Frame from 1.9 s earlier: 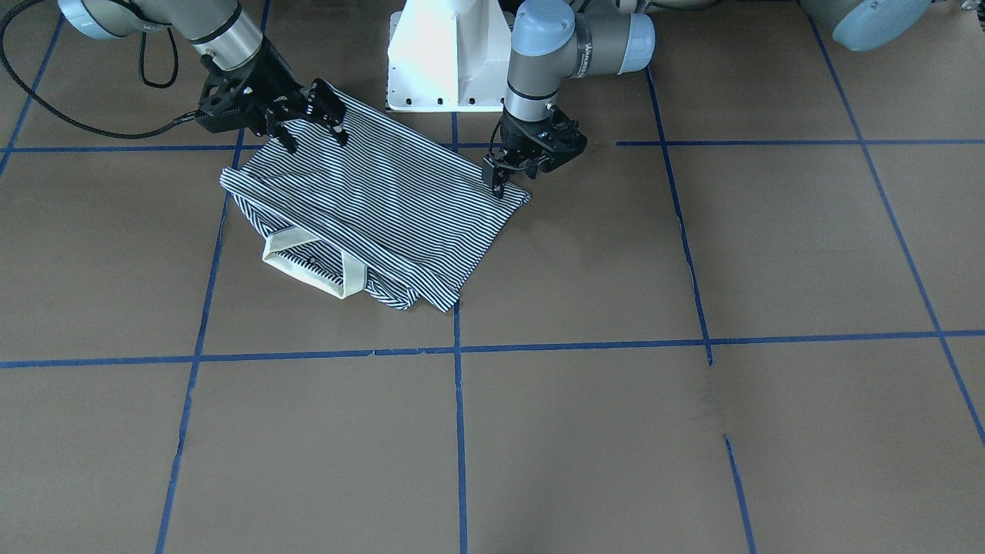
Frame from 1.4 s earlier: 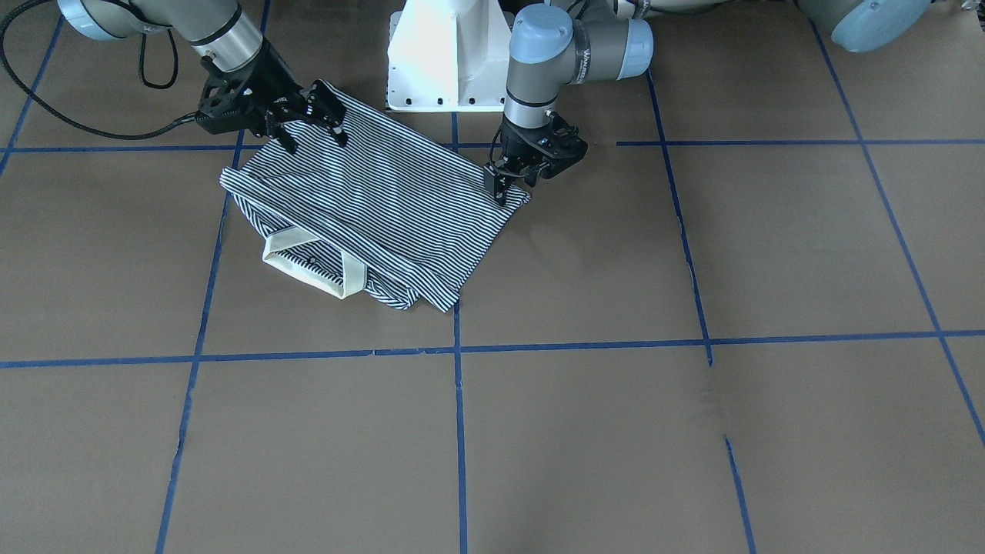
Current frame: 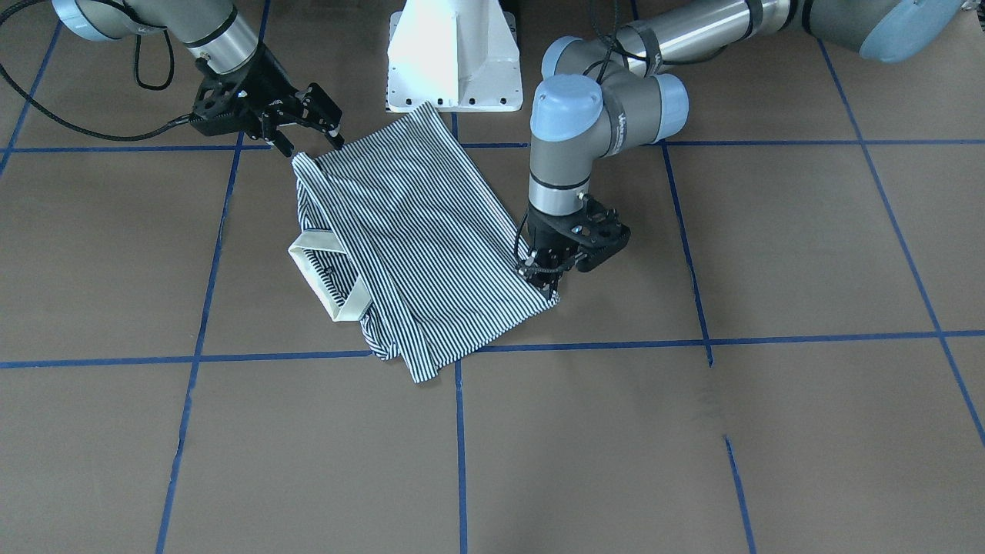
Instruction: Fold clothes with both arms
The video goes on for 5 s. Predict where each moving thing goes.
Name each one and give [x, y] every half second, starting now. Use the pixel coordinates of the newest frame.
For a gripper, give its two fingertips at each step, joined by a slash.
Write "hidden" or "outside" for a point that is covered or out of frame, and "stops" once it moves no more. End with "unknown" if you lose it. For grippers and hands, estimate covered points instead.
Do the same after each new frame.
striped shirt with white collar: [419, 243] [442, 282] [460, 313] [465, 319] stops
robot's left gripper: [547, 296]/[546, 297] [545, 398]/[544, 398] [551, 439]/[550, 440] [586, 444]/[553, 459] [618, 368]/[562, 382] [630, 302]/[574, 311] [637, 297]/[581, 307] stops
robot's right gripper: [341, 147]/[295, 154] [338, 150]/[292, 156] [335, 157]/[288, 162] [335, 161]/[288, 165] [345, 180]/[295, 184] [404, 200]/[350, 202] [433, 189]/[385, 193] [417, 188]/[388, 191] [404, 187]/[388, 188] [403, 181]/[392, 182] [396, 182]/[392, 183]

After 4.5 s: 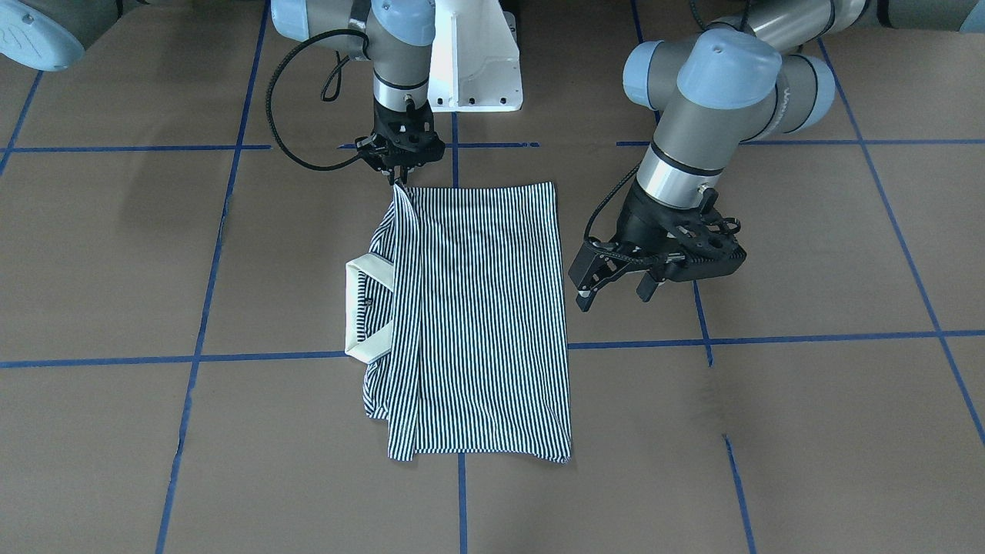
robot's right gripper: [403, 181]/[392, 182] [396, 182]/[392, 183] [375, 180]/[374, 180] [357, 168]/[356, 169] [369, 180]/[339, 181] [406, 242]/[349, 245] [413, 279]/[359, 283] [393, 278]/[340, 281] [390, 278]/[336, 281] [373, 285]/[318, 289] [311, 306]/[250, 313]

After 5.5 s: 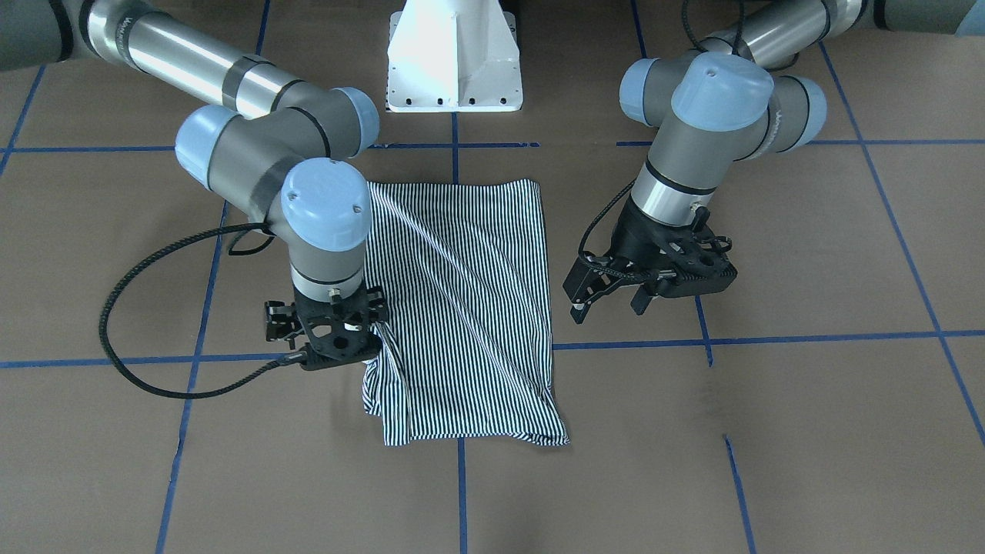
robot's left gripper: [633, 314]/[577, 321] [635, 315]/[579, 322] [635, 316]/[579, 323] [635, 316]/[579, 324] [633, 316]/[577, 323] [630, 315]/[574, 322] [630, 315]/[574, 321] [618, 260]/[568, 267] [549, 189]/[508, 205] [532, 189]/[495, 211] [542, 187]/[506, 209]
robot's right gripper: [355, 330]/[291, 341] [415, 354]/[356, 366] [412, 349]/[356, 360] [399, 347]/[343, 357] [383, 355]/[326, 363] [296, 386]/[231, 398] [330, 395]/[259, 410] [379, 356]/[309, 371] [373, 322]/[305, 335] stops

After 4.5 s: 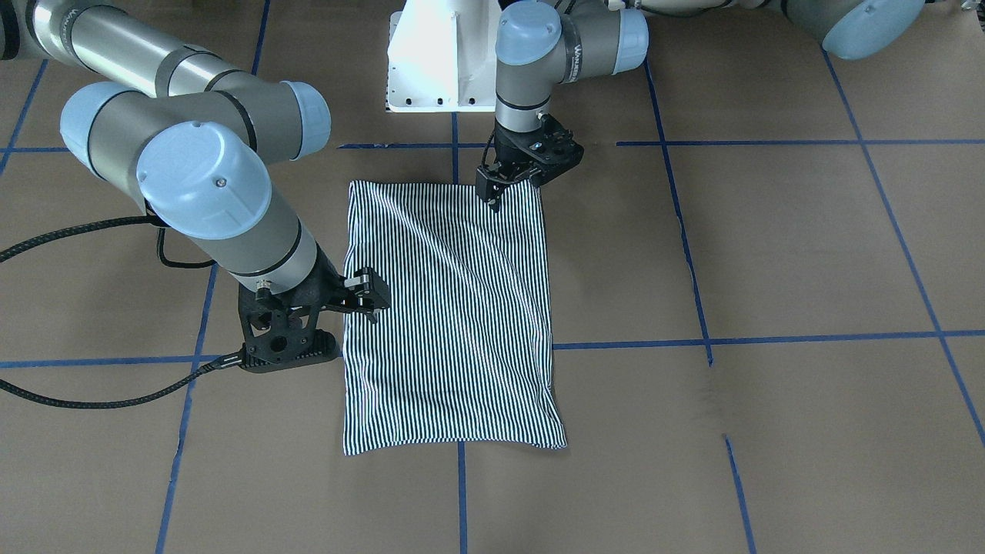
robot's left gripper: [532, 189]/[494, 211] [542, 188]/[506, 210] [540, 187]/[509, 206] [536, 189]/[510, 204] [533, 191]/[514, 203] [523, 195]/[522, 196] [522, 174]/[520, 175] stops
robot's right gripper: [372, 317]/[304, 329] [371, 319]/[304, 331] [366, 320]/[299, 332] [364, 320]/[297, 332] [363, 320]/[296, 332] [360, 320]/[293, 331] [369, 274]/[309, 272] [418, 216]/[375, 194] [433, 198]/[399, 171] [423, 202]/[392, 173] [418, 207]/[387, 177]

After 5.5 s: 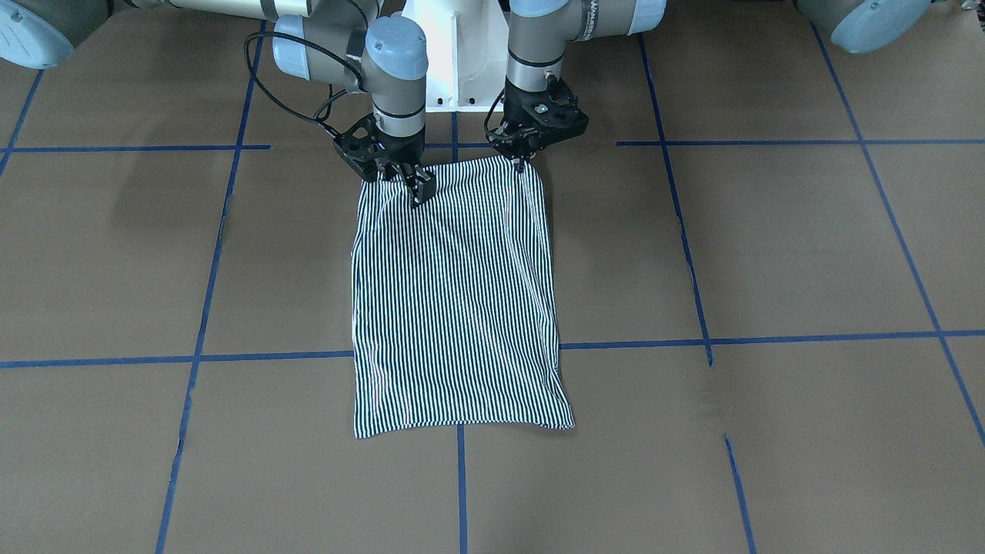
striped shirt with white collar: [457, 299] [457, 296] [456, 293] [457, 286] [461, 273] [464, 260] [470, 261] [477, 274] [478, 284] [475, 292] [474, 294]
robot's left gripper: [520, 172]/[518, 173] [520, 173]/[518, 173] [520, 173]/[518, 174] [511, 157]/[509, 157] [500, 107]/[498, 108] [513, 115]/[511, 116] [532, 176]/[530, 176] [531, 215]/[529, 215] [544, 241]/[542, 242] [638, 371]/[606, 387] [653, 364]/[606, 385]
robot's right gripper: [416, 205]/[391, 179] [415, 198]/[401, 184] [412, 190]/[410, 188] [410, 181]/[408, 179] [402, 151]/[399, 149] [409, 166]/[407, 165] [423, 245]/[420, 244] [438, 292]/[436, 290] [440, 308]/[436, 306] [454, 414]/[415, 393] [456, 401]/[399, 379]

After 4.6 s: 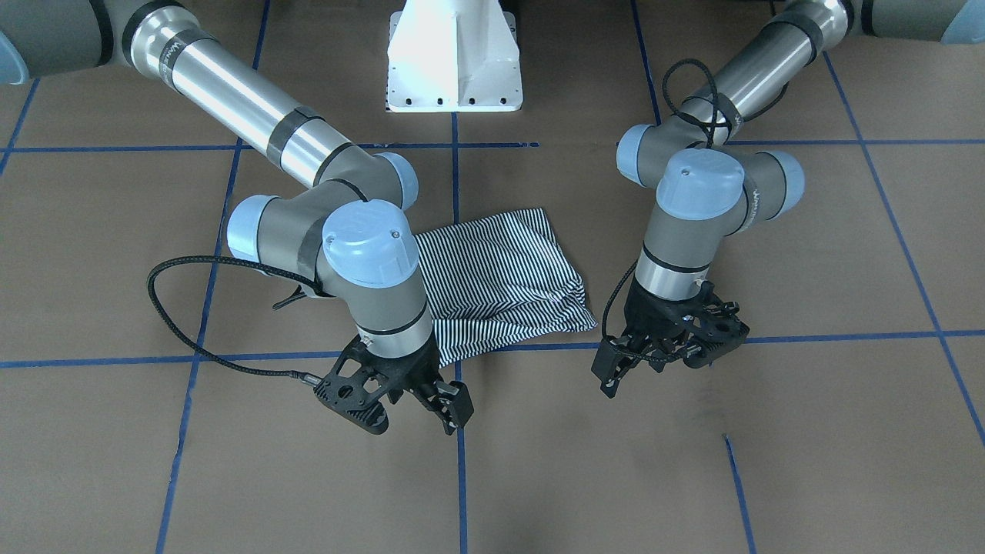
robot's left gripper: [650, 375]/[608, 395] [663, 363]/[617, 383] [769, 368]/[721, 386] [828, 366]/[780, 383] [830, 366]/[782, 382] [830, 367]/[782, 383] [872, 366]/[820, 377] outside outside outside outside
robot's right gripper: [450, 426]/[404, 401] [460, 382]/[401, 361] [476, 316]/[418, 309] [471, 311]/[416, 311] [443, 351]/[387, 357] [387, 411]/[323, 422] [311, 434]/[237, 447] [41, 365]/outside outside outside outside

